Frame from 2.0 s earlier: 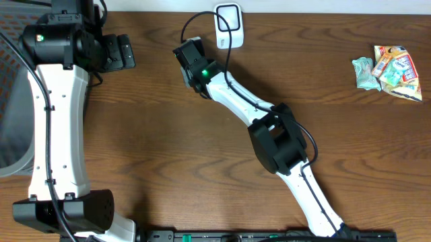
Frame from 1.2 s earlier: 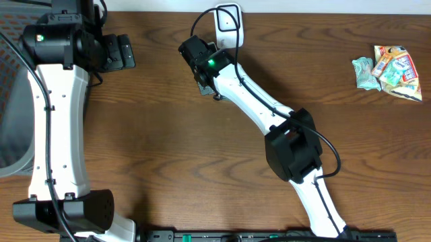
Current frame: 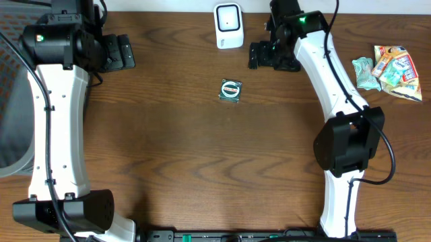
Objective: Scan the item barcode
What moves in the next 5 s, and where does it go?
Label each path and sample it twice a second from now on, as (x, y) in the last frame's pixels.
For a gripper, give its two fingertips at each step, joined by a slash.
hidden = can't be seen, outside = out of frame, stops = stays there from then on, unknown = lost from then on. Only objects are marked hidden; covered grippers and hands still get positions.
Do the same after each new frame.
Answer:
right gripper: (255, 66)/(287, 68) (244, 66)/(276, 71) (229, 75)/(260, 81) (215, 83)/(246, 90) (210, 87)/(241, 94) stops

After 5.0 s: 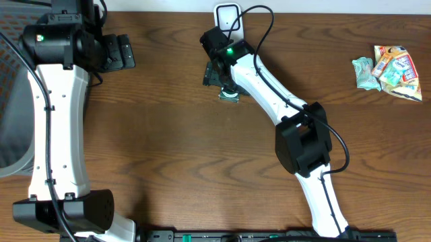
small dark green packet with round white label: (230, 90) (230, 90) (230, 90) (230, 90) (236, 91) (241, 92) (246, 93) stops
right gripper: (211, 86)/(241, 93) (211, 86)/(241, 93) (211, 87)/(241, 93) (212, 87)/(241, 93) (221, 91)/(246, 93) (229, 95)/(252, 93) (236, 98)/(257, 92) (240, 94)/(260, 91) (241, 90)/(262, 91) (239, 88)/(259, 95) (237, 86)/(256, 99)

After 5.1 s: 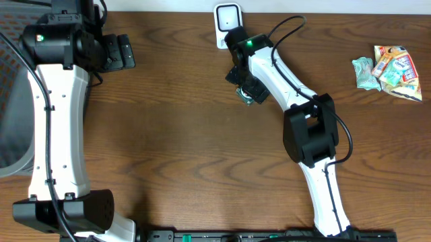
small dark green packet with round white label: (248, 94) (248, 94) (248, 94) (250, 95) (253, 95) (255, 95) stops
right gripper: (237, 85)/(256, 99) (238, 86)/(256, 99) (238, 87)/(257, 99) (239, 90)/(259, 99) (244, 94)/(263, 93) (244, 92)/(267, 85) (237, 88)/(267, 84) (234, 84)/(264, 90) (239, 80)/(262, 97) (245, 85)/(261, 103) (247, 91)/(260, 105)

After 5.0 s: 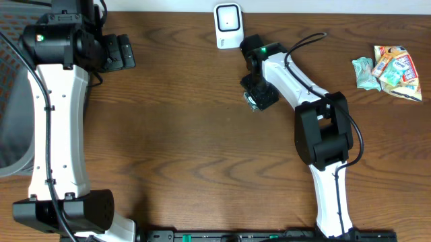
small dark green packet with round white label: (255, 99) (252, 84) (241, 54) (233, 57) hidden hidden hidden hidden hidden hidden hidden
right gripper: (247, 91)/(260, 106) (245, 78)/(258, 90) (239, 42)/(252, 52) (233, 32)/(251, 40) (224, 52)/(243, 47) (215, 73)/(235, 53) (218, 78)/(237, 57) (220, 80)/(238, 59) (223, 75)/(244, 63) (224, 71)/(247, 64) (225, 74)/(246, 67)

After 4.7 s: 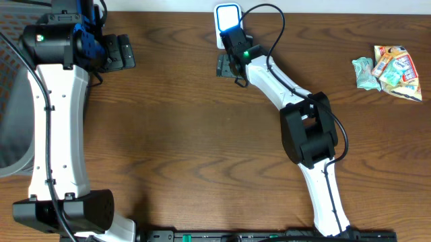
small dark green packet with round white label: hidden hidden hidden (223, 90) (212, 102) (209, 108) (207, 110) (207, 110) hidden hidden hidden
right gripper: (224, 73)/(247, 66) (227, 75)/(245, 69) (223, 79)/(242, 79) (216, 84)/(235, 92) (210, 85)/(231, 98) (213, 84)/(241, 89) (205, 93)/(233, 99) (193, 106)/(217, 117) (195, 116)/(218, 109) (198, 120)/(218, 105) (201, 116)/(220, 103)

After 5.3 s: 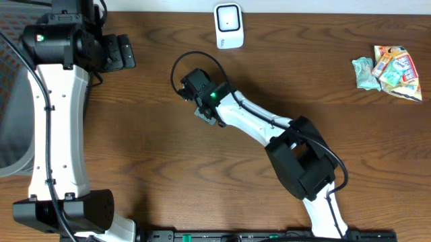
small dark green packet with round white label: hidden (212, 105) hidden (212, 104) (217, 98) (233, 86) (240, 92) (237, 100) stops
right gripper: (203, 114)/(222, 103) (205, 101)/(220, 113) (205, 102)/(220, 114) (204, 101)/(219, 112) (210, 95)/(223, 106) (226, 81)/(235, 91) (240, 86)/(249, 97) (250, 91)/(263, 104) (248, 86)/(269, 92) (235, 90)/(260, 76) (221, 108)/(242, 85)

